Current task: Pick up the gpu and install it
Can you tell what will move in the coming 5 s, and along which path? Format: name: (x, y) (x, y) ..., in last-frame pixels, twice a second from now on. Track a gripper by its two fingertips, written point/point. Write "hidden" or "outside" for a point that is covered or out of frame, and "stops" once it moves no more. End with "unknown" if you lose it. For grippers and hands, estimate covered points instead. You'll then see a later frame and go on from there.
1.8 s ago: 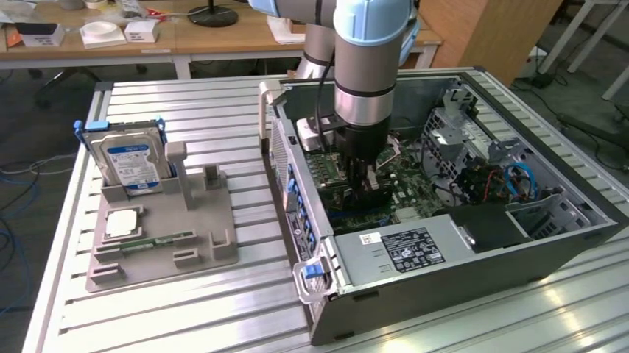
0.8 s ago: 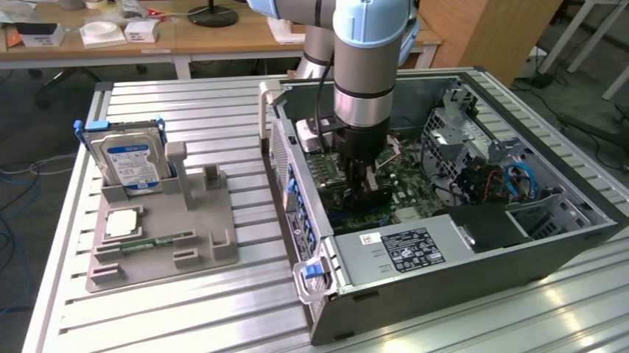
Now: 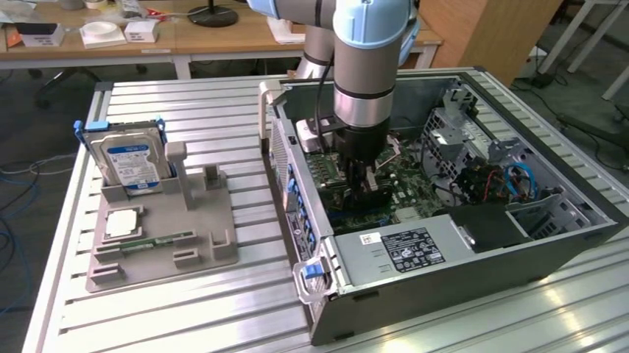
gripper: (352, 199)/(355, 206) (352, 199)/(356, 206) (352, 199)/(356, 206) (352, 198)/(356, 207) (352, 197)/(356, 206) (353, 194)/(357, 203) (355, 189)/(359, 198) (357, 184)/(361, 193) (359, 179)/(363, 188) (361, 175)/(365, 184) (362, 179)/(362, 179)

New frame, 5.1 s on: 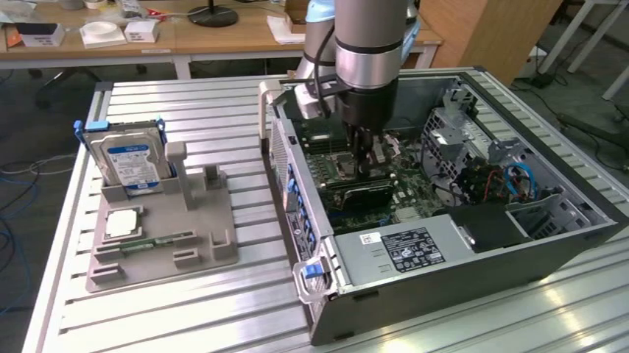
gripper: (361, 179)/(361, 179) (350, 181)/(350, 181) (342, 183)/(343, 183) (334, 184)/(334, 184) (326, 183)/(327, 184) (321, 179)/(321, 180) (316, 180)/(316, 180) (313, 181)/(313, 181) stops

